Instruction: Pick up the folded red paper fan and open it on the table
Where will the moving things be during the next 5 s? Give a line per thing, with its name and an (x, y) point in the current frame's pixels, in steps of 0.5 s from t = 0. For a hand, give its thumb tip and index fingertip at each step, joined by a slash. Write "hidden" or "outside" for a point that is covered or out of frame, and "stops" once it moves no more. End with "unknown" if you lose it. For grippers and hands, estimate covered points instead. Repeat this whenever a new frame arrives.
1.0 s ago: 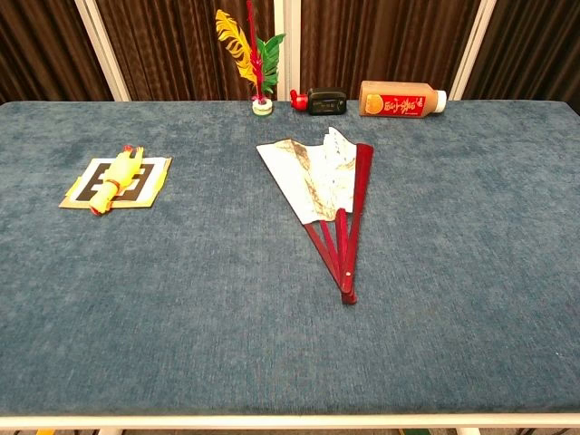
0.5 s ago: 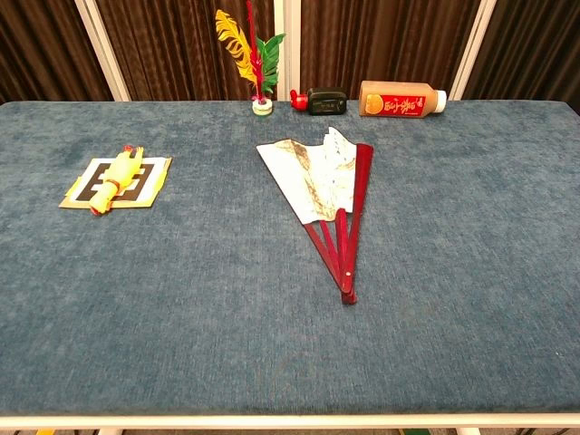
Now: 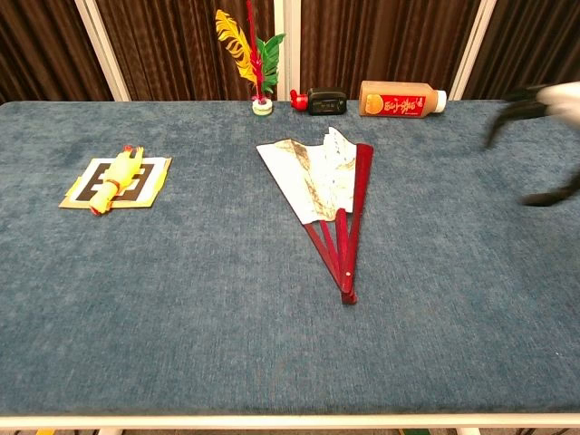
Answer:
red paper folding fan: (325, 194) (325, 194) (321, 193) (319, 187) (341, 150) (350, 73) (322, 24) (267, 40) (248, 42) (249, 49) (254, 59)
left robot hand: outside outside outside outside outside outside (102, 85)/(94, 68) (218, 88)/(193, 66) (256, 88)/(222, 66) (251, 85)/(217, 73) (218, 99)/(187, 80)
right robot hand: (523, 201)/(487, 148) (383, 209)/(362, 179) (364, 207)/(349, 188) (354, 196)/(345, 184) (357, 149)/(368, 135) (362, 64)/(385, 54) (331, 1)/(353, 0) (246, 1)/(274, 0) (211, 0)/(244, 0) (208, 5)/(242, 0) (240, 8)/(271, 0)

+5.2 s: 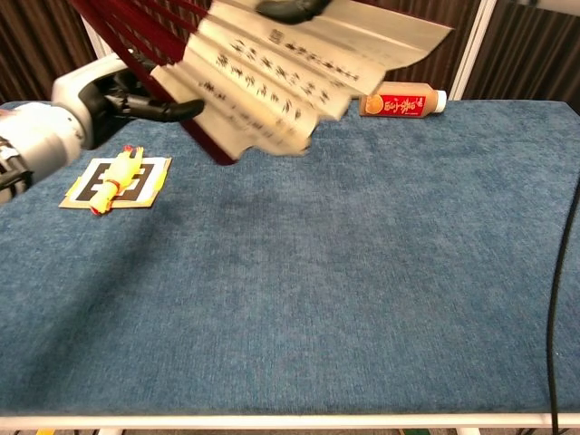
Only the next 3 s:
red paper folding fan: (256, 63) (285, 70) (313, 91) (307, 131) (310, 169) (327, 191) (327, 191)
left robot hand: (203, 106)/(172, 83) (135, 120)/(111, 102) (115, 126)/(98, 114) (121, 152)/(125, 109) (118, 162)/(132, 81) (104, 156)/(114, 53) outside
right robot hand: (256, 8)/(285, 0) (326, 23)/(355, 0) (377, 64)/(411, 38) (409, 109)/(415, 89) (452, 160)/(411, 112) (496, 203)/(420, 112) outside

